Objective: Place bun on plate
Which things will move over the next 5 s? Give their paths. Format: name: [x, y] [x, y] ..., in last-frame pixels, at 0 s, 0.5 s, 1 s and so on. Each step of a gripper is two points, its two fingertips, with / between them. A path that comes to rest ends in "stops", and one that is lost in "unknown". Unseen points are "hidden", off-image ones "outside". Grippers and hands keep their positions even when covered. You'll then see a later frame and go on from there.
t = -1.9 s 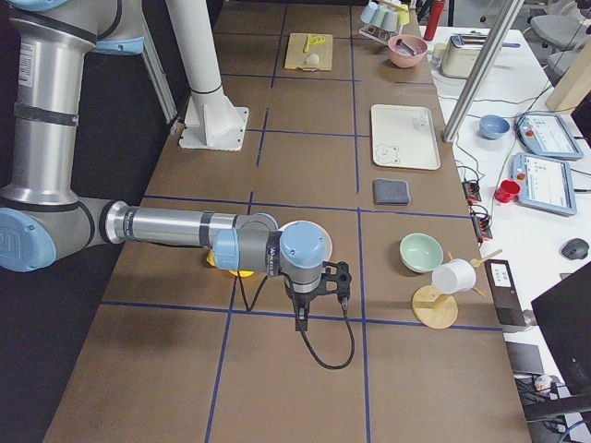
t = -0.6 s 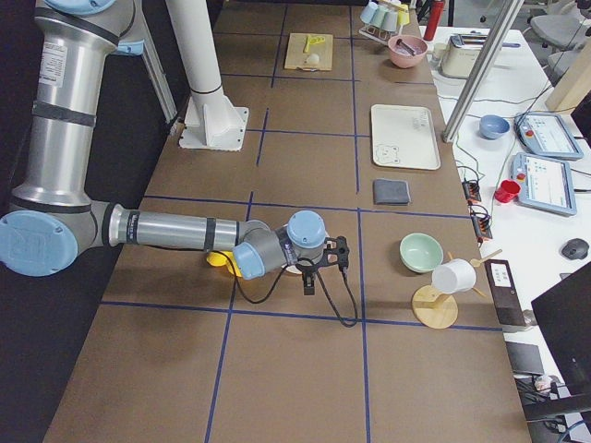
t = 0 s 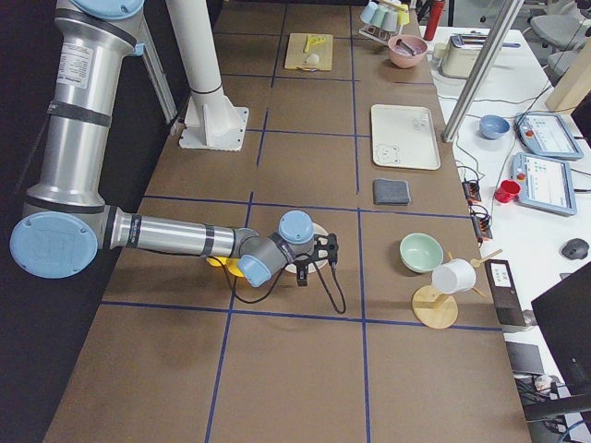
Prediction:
cream round plate: [303, 246] [304, 239] [305, 233] [307, 226] [312, 186] [317, 145] [320, 123] stops
left gripper: [302, 286]/[302, 279] [304, 277]/[304, 270] [306, 267]/[306, 261] [308, 258]/[308, 252] [311, 212]/[311, 207] [313, 164]/[313, 160] [314, 140]/[314, 136] [312, 145]/[312, 140] [319, 181]/[318, 177] [330, 227]/[327, 223] [341, 273]/[336, 269]

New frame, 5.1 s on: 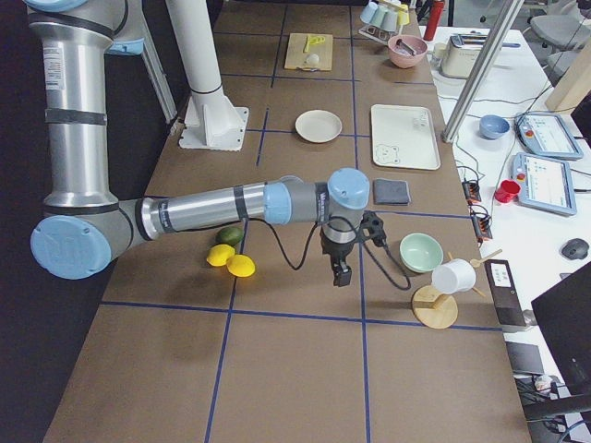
small white bun: [312, 60] [312, 60] [312, 60] [312, 60] [312, 60] [312, 60] [314, 62] [318, 66] [318, 84] [318, 106] [318, 128]
left gripper: [344, 286]/[339, 281] [309, 321]/[308, 316] [295, 335]/[295, 329] stops
right gripper: outside outside outside outside [317, 54]/[317, 49] [315, 60]/[315, 56] [315, 65]/[315, 61] [319, 69]/[319, 65] [320, 87]/[320, 82] [320, 109]/[320, 104] [320, 131]/[319, 126]

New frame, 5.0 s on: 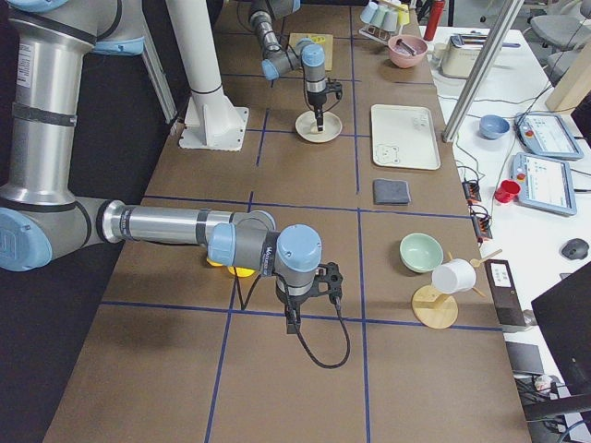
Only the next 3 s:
right gripper: [320, 131]/[319, 126] [325, 113]/[324, 108] outside outside outside outside outside

